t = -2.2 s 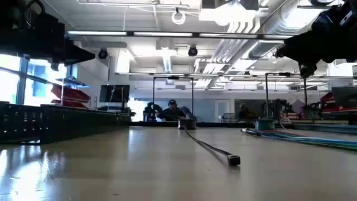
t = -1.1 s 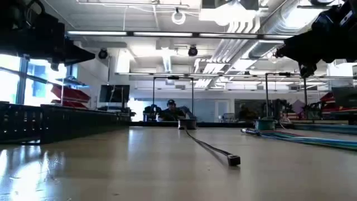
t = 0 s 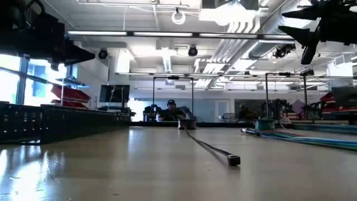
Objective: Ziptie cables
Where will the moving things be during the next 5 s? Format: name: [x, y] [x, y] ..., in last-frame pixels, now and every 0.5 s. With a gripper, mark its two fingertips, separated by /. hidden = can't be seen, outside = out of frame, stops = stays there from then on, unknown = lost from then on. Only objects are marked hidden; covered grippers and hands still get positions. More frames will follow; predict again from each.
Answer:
black zip tie: [210, 147] [210, 147] [210, 147] [210, 147] [210, 147] [210, 147] [210, 147] [210, 147] [208, 146] [196, 143] [183, 142]
bundle of multicolored cables: [304, 139] [304, 139] [304, 139] [306, 140] [273, 105] [241, 71] [214, 50] [194, 50] [181, 50] [174, 49] [160, 43]
left gripper: [95, 55]/[95, 57] [95, 49]/[95, 51] [95, 49]/[95, 51] [96, 43]/[96, 45] [97, 29]/[97, 32] [98, 15]/[99, 19] [109, 8]/[109, 11] [135, 13]/[132, 9] [160, 14]/[154, 8] [175, 8]/[168, 5] [170, 7]/[164, 5]
right gripper: [278, 27]/[282, 15] [250, 49]/[250, 37] [240, 111]/[254, 112] [245, 134]/[260, 133] outside outside outside outside outside outside outside

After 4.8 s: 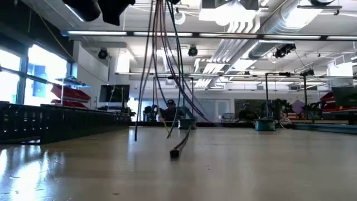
black zip tie: [183, 142] [183, 142] [183, 142] [183, 142] [183, 142] [187, 143] [195, 145] [221, 148] [221, 148] [219, 148] [219, 150]
bundle of multicolored cables: [164, 47] [155, 37] [154, 47] [172, 85] [220, 121] [238, 127] [244, 131] [248, 138] [248, 138] [247, 138] [242, 138]
left gripper: [176, 3]/[170, 0] [160, 12]/[155, 12] [153, 36]/[150, 37] [160, 79]/[156, 80] [155, 118]/[152, 118] [138, 94]/[146, 80] [159, 89]/[164, 68] [179, 107]/[176, 83] [156, 130]/[162, 125] [154, 133]/[158, 130] [142, 134]/[145, 132]
right gripper: outside outside outside [269, 74]/[275, 75] [318, 124]/[329, 125] [337, 134]/[345, 133] [353, 134]/[356, 134] outside outside [347, 124]/[355, 124] [332, 121]/[341, 121]

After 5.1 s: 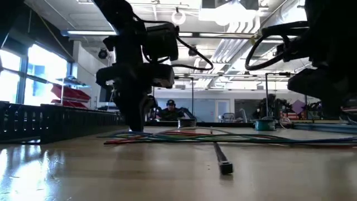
black zip tie: [219, 150] [262, 153] [271, 154] [273, 154] [273, 154] [273, 154] [256, 152] [231, 150] [236, 152] [243, 154] [250, 154]
left gripper: [138, 135]/[142, 132] [120, 130]/[124, 127] [153, 117]/[155, 115] [179, 127]/[189, 125] [191, 128]/[202, 124] [202, 129]/[211, 123] [213, 128]/[218, 124] [214, 112]/[217, 109] [187, 76]/[191, 73] [155, 43]/[159, 39] [146, 46]/[149, 42]
right gripper: [327, 119]/[336, 119] [339, 122]/[348, 123] [319, 100]/[339, 98] [310, 64]/[325, 68] [301, 73]/[318, 79] [272, 80]/[287, 87] [258, 84]/[272, 90] [250, 101]/[264, 106] [225, 129]/[240, 132] [208, 128]/[220, 133] [208, 123]/[216, 132]

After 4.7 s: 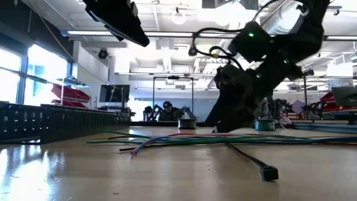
black zip tie: [243, 154] [254, 155] [272, 153] [273, 151] [258, 141] [251, 134] [252, 133] [248, 130] [245, 128] [253, 133] [268, 140]
left gripper: [146, 46]/[149, 42] [146, 45]/[150, 41] [147, 44]/[150, 41] [159, 49]/[163, 45] [203, 72]/[209, 67] [242, 96]/[247, 90] [257, 106]/[260, 101] [255, 105]/[257, 102] [254, 106]/[256, 103] stops
right gripper: [205, 124]/[218, 132] [210, 122]/[214, 131] [202, 126]/[205, 131] [213, 121]/[216, 125] [240, 105]/[243, 108] [251, 94]/[255, 98] [252, 92]/[255, 96] [260, 86]/[263, 90] [269, 74]/[289, 79] [286, 84]/[313, 90] [311, 111]/[331, 114]

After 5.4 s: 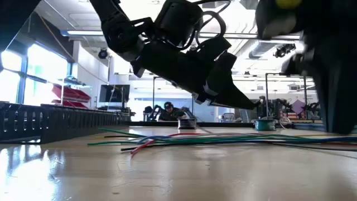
black zip tie: [279, 145] [279, 145] [279, 145] [279, 145] [279, 145] [279, 145] [281, 146] [286, 147] [286, 147] [287, 147] [286, 138]
left gripper: [253, 109]/[255, 106] [234, 100]/[237, 96] [210, 88]/[214, 84] [158, 95]/[161, 92] [162, 118]/[165, 116] [179, 135]/[182, 133] [205, 130]/[207, 128] [218, 109]/[220, 106] [204, 79]/[208, 75] [202, 82]/[206, 78] [226, 78]/[230, 73]
right gripper: [330, 132]/[345, 134] outside outside [254, 111]/[258, 113] [230, 97]/[230, 109] [252, 78]/[243, 107] outside outside [279, 125]/[344, 138] [305, 151]/[331, 155] [304, 134]/[317, 136]

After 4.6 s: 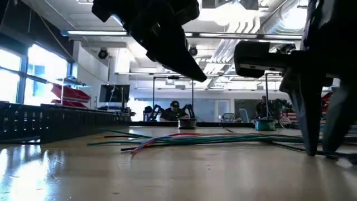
black zip tie: [288, 147] [285, 136] [283, 125] [280, 114] [283, 114] [285, 114] [288, 114] [287, 115] [286, 116] [285, 117] [276, 118]
left gripper: [202, 82]/[206, 78] [232, 77]/[235, 72] [261, 71]/[264, 65] [291, 66]/[293, 59] [295, 75]/[297, 68] [298, 85]/[301, 78] [302, 94]/[305, 88] [300, 97]/[303, 91] [298, 100]/[300, 94] [296, 105]/[298, 98] [290, 114]/[293, 108]
right gripper: [311, 156]/[328, 156] [302, 129]/[314, 130] [293, 102]/[300, 105] [283, 75]/[287, 80] [289, 76]/[293, 81] [295, 77]/[299, 82] [301, 78]/[305, 84] [277, 100]/[280, 106] [253, 122]/[256, 128] [241, 124]/[240, 132] [243, 125]/[246, 132]

